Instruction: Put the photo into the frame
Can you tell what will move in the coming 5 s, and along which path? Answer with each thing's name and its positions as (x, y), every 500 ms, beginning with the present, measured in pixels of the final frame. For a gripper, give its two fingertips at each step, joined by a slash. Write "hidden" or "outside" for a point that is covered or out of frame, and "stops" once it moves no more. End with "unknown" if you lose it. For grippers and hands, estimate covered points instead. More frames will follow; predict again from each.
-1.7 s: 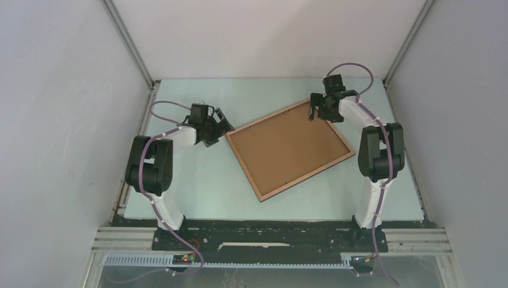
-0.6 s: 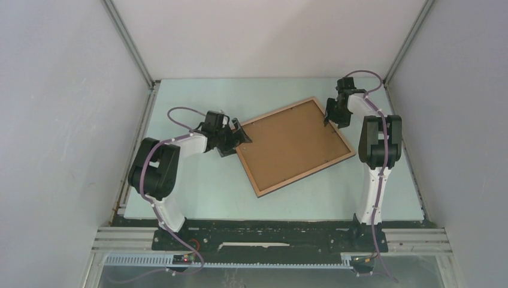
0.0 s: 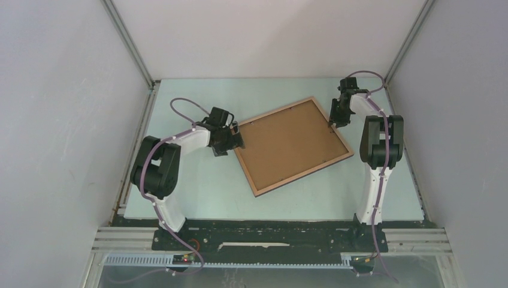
robot's left gripper: (227, 153)/(243, 147) (226, 152)/(242, 147) (228, 146)/(237, 143) (229, 144)/(233, 141) (229, 146)/(229, 146) (216, 147)/(228, 139) (214, 142)/(230, 133) (247, 152)/(264, 152) (257, 162)/(275, 166) (230, 150)/(251, 154) (221, 153)/(240, 159)
robot's right gripper: (330, 126)/(335, 127) (328, 126)/(332, 127) (327, 126)/(331, 127) (326, 126)/(330, 127) (324, 126)/(328, 127) (324, 126)/(327, 127) (322, 126)/(327, 127) (320, 126)/(327, 128) (318, 128)/(331, 131) (308, 138)/(327, 137) (303, 159)/(321, 162)

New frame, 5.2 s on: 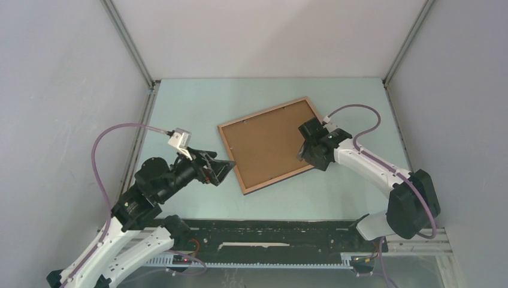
picture frame with photo: (279, 142) (277, 140) (276, 139) (270, 141) (267, 143) stops
robot's left gripper: (218, 154)/(235, 161) (227, 160)/(243, 168) (229, 161)/(245, 169) (235, 166)/(253, 173) (236, 169)/(255, 176) (251, 169)/(268, 184) (258, 163)/(273, 179) (265, 158)/(275, 174) (267, 155)/(274, 169) (271, 166)/(280, 185) (247, 150)/(266, 161)
robot's right gripper: (302, 160)/(316, 167) (303, 161)/(311, 170) (299, 166)/(301, 169) (298, 166)/(298, 166) (298, 168)/(298, 168) (298, 166)/(298, 166) (296, 166)/(296, 166) (296, 165)/(296, 165) (298, 159)/(298, 159) (308, 157)/(308, 157) (301, 175)/(318, 187)

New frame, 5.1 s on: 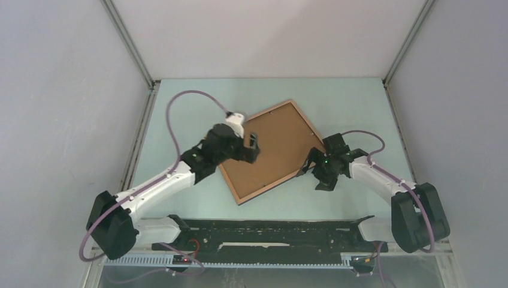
picture frame with photo: (267, 146) (267, 146) (267, 146) (273, 149) (282, 149) (282, 149) (282, 149) (282, 149) (282, 149) (287, 147) (293, 144)
robot's left gripper: (240, 144)/(260, 151) (208, 119)/(227, 113) (216, 121)/(232, 113) (224, 145)/(235, 136) (233, 168)/(242, 159) (210, 151)/(225, 146) (179, 145)/(200, 137) (166, 151)/(189, 142) (164, 151)/(187, 143) (164, 151)/(188, 143) (174, 148)/(196, 141)
robot's right gripper: (298, 175)/(315, 187) (285, 172)/(300, 186) (287, 163)/(301, 177) (301, 143)/(317, 155) (312, 129)/(331, 137) (278, 147)/(300, 150) (231, 164)/(249, 171) (232, 169)/(242, 173) (235, 172)/(241, 175) (237, 170)/(237, 170) (251, 165)/(251, 165)

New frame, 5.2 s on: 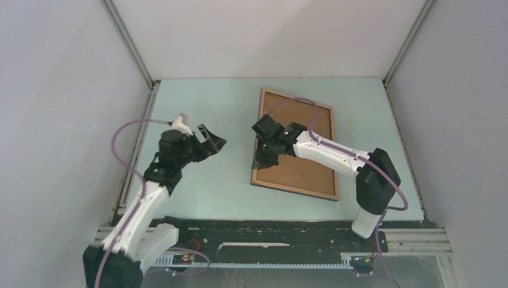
picture frame with photo: (296, 143) (297, 143) (299, 143) (302, 142) (304, 141) (306, 142) (296, 142) (263, 141) (229, 140) (203, 138) (220, 138)
robot's left gripper: (208, 148)/(224, 141) (247, 148)/(253, 137) (259, 135)/(265, 129) (265, 130)/(268, 128) (269, 131)/(273, 128) (273, 129)/(276, 128) (265, 131)/(266, 131) (223, 120)/(223, 120) (202, 117)/(203, 117) (185, 108)/(186, 108) (209, 101)/(209, 101)
robot's right gripper: (256, 168)/(256, 168) (257, 169)/(257, 169) (260, 170)/(260, 170) (265, 168)/(265, 168) (273, 169)/(273, 169) (277, 170)/(277, 170) (280, 152)/(297, 155) (302, 148)/(321, 153) (270, 163)/(287, 165) (258, 156)/(272, 164) (248, 132)/(257, 143)

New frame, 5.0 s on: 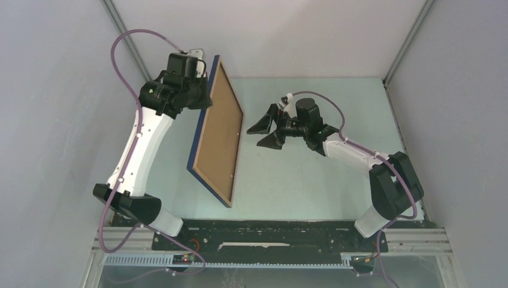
picture frame with photo: (220, 138) (230, 135) (227, 137) (210, 145) (202, 151) (202, 151) (203, 151) (206, 151) (219, 149) (224, 149) (227, 148)
robot's left gripper: (209, 101)/(209, 101) (219, 102)/(221, 102) (228, 91)/(235, 90) (203, 105)/(222, 100) (233, 144)/(248, 144) (238, 150)/(243, 150) (241, 150)/(243, 150) (245, 150)/(245, 150) (255, 146)/(256, 146) (261, 148)/(261, 148) (265, 146)/(265, 146)
robot's right gripper: (248, 132)/(257, 143) (246, 108)/(251, 124) (241, 103)/(246, 120) (248, 115)/(258, 130) (267, 154)/(281, 165) (277, 157)/(291, 168) (276, 167)/(290, 177) (259, 171)/(273, 176) (251, 169)/(264, 173) (258, 162)/(269, 166) (251, 162)/(261, 166)

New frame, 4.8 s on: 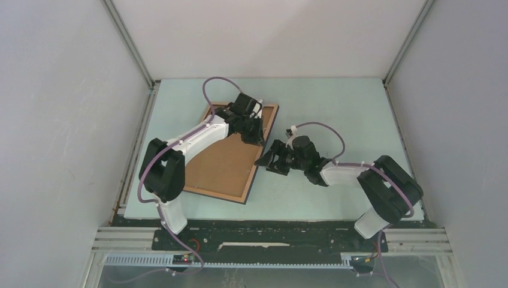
picture frame with photo: (227, 148) (228, 148) (232, 148) (241, 147) (304, 148) (356, 147) (350, 137) (344, 126) (346, 124) (349, 123) (348, 127)
robot's left gripper: (264, 145)/(264, 145) (265, 146)/(265, 146) (266, 146)/(266, 146) (247, 129)/(262, 132) (225, 127)/(242, 134) (224, 129)/(240, 135) (221, 127)/(235, 131) (218, 127)/(232, 128) stops
robot's right gripper: (255, 163)/(266, 168) (247, 162)/(256, 167) (248, 160)/(251, 163) (264, 159)/(267, 162) (322, 142)/(327, 144) (371, 138)/(378, 138) (360, 127)/(366, 125) (330, 123)/(334, 120) (325, 120)/(328, 118) (322, 120)/(325, 118) (306, 136)/(322, 125)

